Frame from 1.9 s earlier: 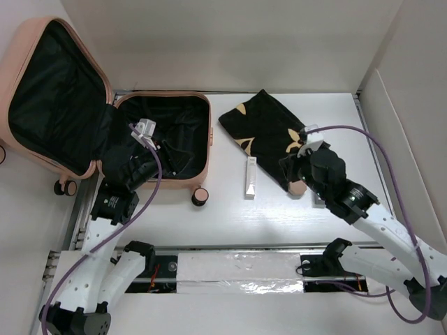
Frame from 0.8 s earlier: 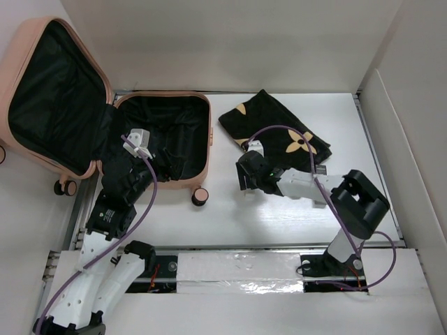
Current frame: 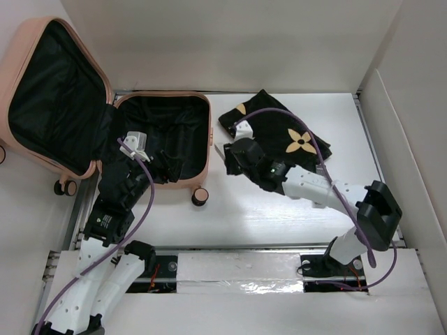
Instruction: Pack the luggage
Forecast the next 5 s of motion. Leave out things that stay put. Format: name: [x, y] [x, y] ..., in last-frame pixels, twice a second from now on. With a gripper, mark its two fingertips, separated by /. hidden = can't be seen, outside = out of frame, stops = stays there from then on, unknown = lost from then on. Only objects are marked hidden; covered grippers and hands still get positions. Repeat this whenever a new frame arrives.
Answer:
long white box: [226, 159] [181, 157] [170, 157] [170, 157] [170, 157] [170, 157] [170, 157] [170, 157] [170, 158] [170, 161] [170, 161]
pink octagonal compact: [297, 188] [297, 188] [297, 188] [297, 188] [296, 188] [294, 187] [295, 186] [244, 156] [185, 147] [168, 147] [162, 147]
robot's left gripper: [166, 155]/[183, 156] [160, 155]/[178, 156] [168, 156]/[176, 157] [169, 157]/[177, 158] [169, 157]/[178, 158] [170, 158]/[178, 159] [169, 157]/[177, 158] stops
robot's right gripper: [226, 160]/[235, 157] [166, 136]/[187, 128] [264, 163]/[278, 164] [289, 182]/[308, 191] [288, 178]/[308, 184] [286, 181]/[304, 186] [287, 186]/[304, 191] [239, 162]/[256, 161] [167, 147]/[181, 142] [183, 142]/[198, 137] [310, 159]/[329, 169]

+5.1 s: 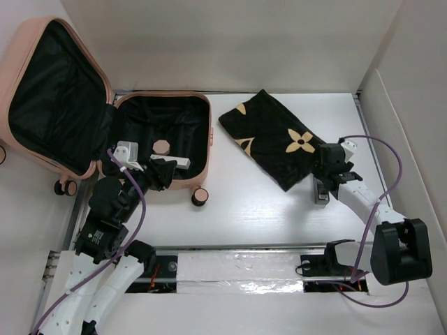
long dark glossy box: [321, 185] [321, 185] [318, 183] [286, 162] [166, 143] hidden [136, 145] stops
black towel with tan flowers: [274, 139] [274, 139] [274, 139] [274, 139] [274, 139] [274, 139] [274, 139] [274, 139] [285, 146] [289, 149] [289, 150]
robot's left gripper: [166, 158]/[175, 159] [165, 158]/[173, 159] [165, 159]/[173, 161] [165, 160]/[173, 161] [164, 158]/[168, 158] [177, 157]/[177, 157] [236, 163]/[236, 163] [238, 156]/[256, 155] [234, 160]/[254, 157] [233, 147]/[251, 141] [250, 137]/[253, 136]
robot's right gripper: [311, 164]/[331, 175] [318, 171]/[335, 183] [316, 180]/[326, 185] [279, 157]/[289, 159] [155, 132]/[170, 129] [258, 121]/[258, 121] [313, 141]/[328, 152] [318, 158]/[319, 158] [331, 166]/[331, 166] [332, 160]/[345, 175] [313, 153]/[329, 162]

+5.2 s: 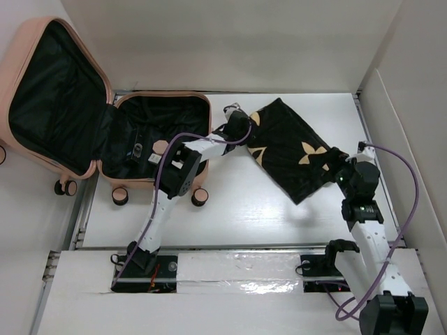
black towel with tan flowers: [289, 150] [253, 141] [188, 132] [164, 145] [155, 148] stops
robot's left gripper: [252, 137]/[253, 137] [242, 99]/[242, 99] [139, 122]/[139, 122] [110, 144]/[110, 144] [110, 149]/[122, 134] [112, 130]/[131, 114] [140, 124]/[140, 124] [185, 174]/[185, 174] [182, 175]/[184, 174] [171, 156]/[188, 149] [81, 166]/[82, 166]
robot's right gripper: [310, 154]/[327, 161] [311, 156]/[329, 162] [308, 160]/[326, 165] [306, 161]/[324, 166] [303, 163]/[318, 166] [283, 171]/[286, 171] [265, 178]/[266, 177] [265, 178]/[266, 178] [265, 178]/[266, 178] [264, 177]/[267, 176] [269, 174]/[269, 174]

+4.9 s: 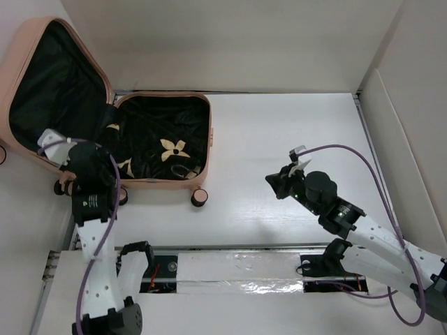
pink hard-shell suitcase: [105, 117] [105, 117] [105, 117] [111, 117] [139, 118] [157, 127] [162, 130] [162, 130] [210, 135] [244, 141] [243, 144]
robot's left gripper: [87, 148]/[88, 146] [60, 193]/[67, 175] [51, 161]/[57, 149] [49, 166]/[52, 161] [96, 139]/[97, 139] [155, 154]/[169, 154] [120, 99]/[124, 96] [91, 124]/[96, 119] [144, 148]/[148, 144] [188, 173]/[193, 170] [202, 201]/[207, 199]
robot's right gripper: [267, 176]/[267, 176] [263, 180]/[267, 177] [259, 183]/[265, 180] [260, 182]/[267, 180] [260, 183]/[267, 180] [262, 182]/[269, 180] [262, 174]/[262, 174] [261, 169]/[261, 169] [296, 146]/[299, 147] [299, 116]/[311, 119] [262, 105]/[275, 103]

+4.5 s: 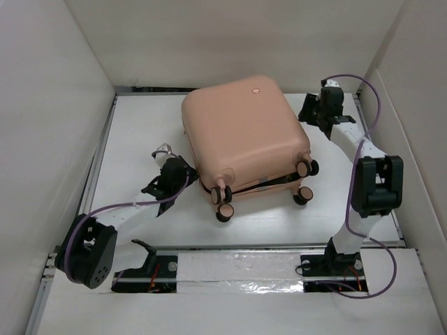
pink hard-shell suitcase: [246, 142] [243, 144] [240, 147] [240, 147] [238, 146] [236, 141] [248, 147] [251, 148] [254, 147] [253, 147] [247, 143]
robot's left gripper: [188, 174]/[193, 171] [203, 202]/[209, 200] [225, 198]/[243, 197] [172, 113]/[180, 108] [158, 138]/[163, 132] [168, 156]/[173, 151] [200, 190]/[206, 188] [195, 185]/[206, 182] [191, 175]/[191, 175] [199, 182]/[199, 182] [202, 186]/[202, 186]
robot's right gripper: [297, 115]/[309, 118] [263, 105]/[277, 103] [288, 77]/[312, 77] [303, 163]/[303, 163] [296, 152]/[296, 152] [288, 125]/[289, 125] [266, 91]/[274, 91] [265, 94]/[267, 94] [277, 191]/[277, 191] [299, 185]/[301, 185] [305, 170]/[307, 171]

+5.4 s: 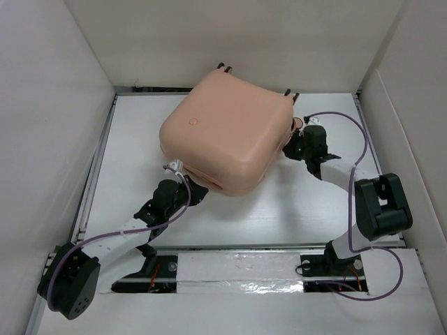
pink hard-shell suitcase: [228, 131] [227, 131] [227, 131] [227, 131] [228, 131] [232, 127] [233, 127] [232, 132] [231, 134] [239, 137] [244, 145]
robot's left gripper: [206, 188]/[206, 188] [209, 188]/[209, 188] [209, 187]/[209, 187] [210, 184]/[210, 184] [225, 185]/[225, 185] [234, 182]/[234, 182] [221, 180]/[229, 180] [149, 95]/[157, 87] [162, 121]/[168, 113] [172, 123]/[177, 117] [173, 142]/[177, 136]
robot's right gripper: [283, 148]/[284, 148] [265, 184]/[265, 184] [259, 181]/[268, 177] [259, 176]/[261, 175] [257, 179]/[257, 179] [249, 193]/[249, 193] [232, 189]/[232, 189] [230, 199]/[230, 199] [230, 205]/[230, 205] [219, 199]/[219, 199] [196, 198]/[196, 198]

